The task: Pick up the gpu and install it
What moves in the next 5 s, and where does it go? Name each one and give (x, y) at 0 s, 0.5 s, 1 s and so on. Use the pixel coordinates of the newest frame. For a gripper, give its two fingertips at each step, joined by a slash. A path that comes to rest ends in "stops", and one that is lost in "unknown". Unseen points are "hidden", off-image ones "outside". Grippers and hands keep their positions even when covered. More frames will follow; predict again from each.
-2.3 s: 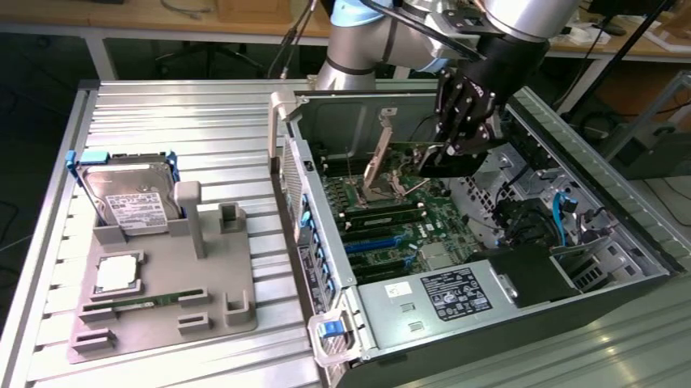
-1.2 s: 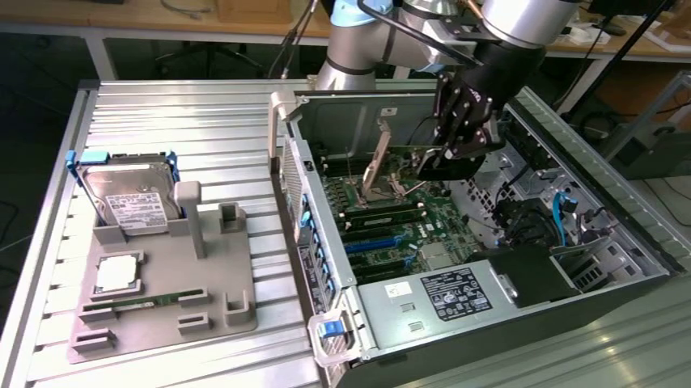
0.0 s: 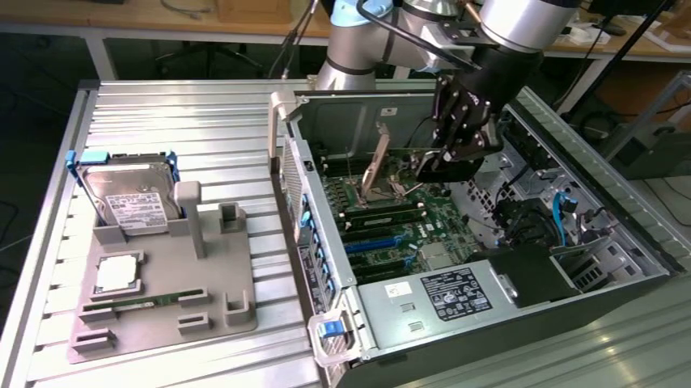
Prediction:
graphics card with metal bracket: (422, 165) (421, 167) (420, 168) (420, 170) (419, 171) (419, 173) (418, 174) (416, 176) stops
gripper: (434, 156)/(439, 166) (433, 159)/(437, 168) (432, 160)/(436, 170) (431, 162)/(436, 171) (430, 163)/(435, 173) (430, 165)/(434, 174) (429, 166)/(433, 176) (428, 169)/(432, 178) (427, 171)/(431, 180) stops

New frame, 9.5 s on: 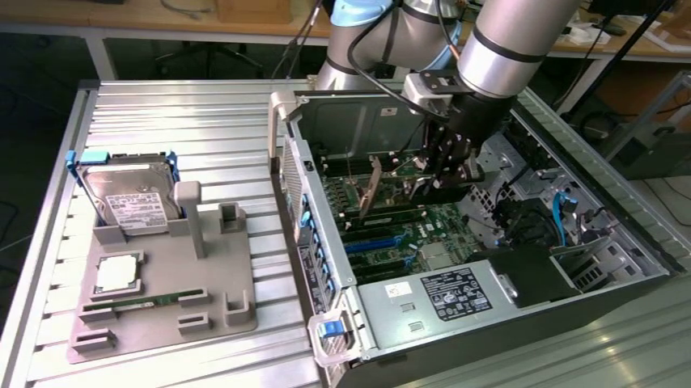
graphics card with metal bracket: (413, 189) (411, 190) (408, 191) (406, 193) (401, 194) (398, 196) (395, 198) (392, 200) (390, 203) (388, 206) (387, 209)
gripper: (425, 182)/(430, 191) (425, 182)/(429, 191) (422, 183)/(427, 192) (419, 185)/(423, 194) (416, 187)/(420, 196) (412, 188)/(416, 197) (407, 190)/(411, 200) (405, 193)/(409, 202) (403, 196)/(407, 205) (400, 198)/(404, 208) (399, 201)/(403, 211)

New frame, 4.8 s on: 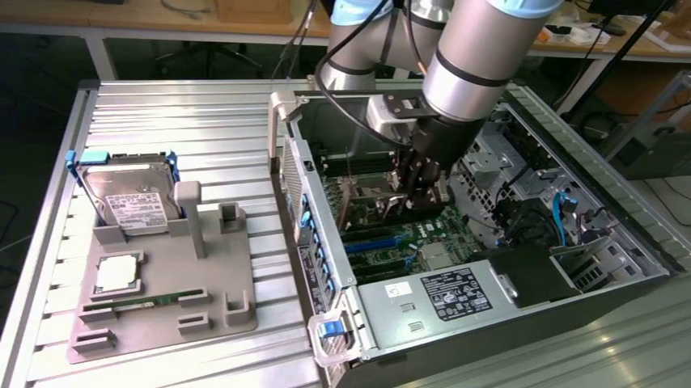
graphics card with metal bracket: (388, 208) (385, 211) (383, 215) (381, 218) (379, 221) stops
gripper: (399, 200)/(403, 210) (399, 203)/(403, 213) (396, 206)/(400, 216) (394, 209)/(398, 219) (391, 212)/(395, 222) stops

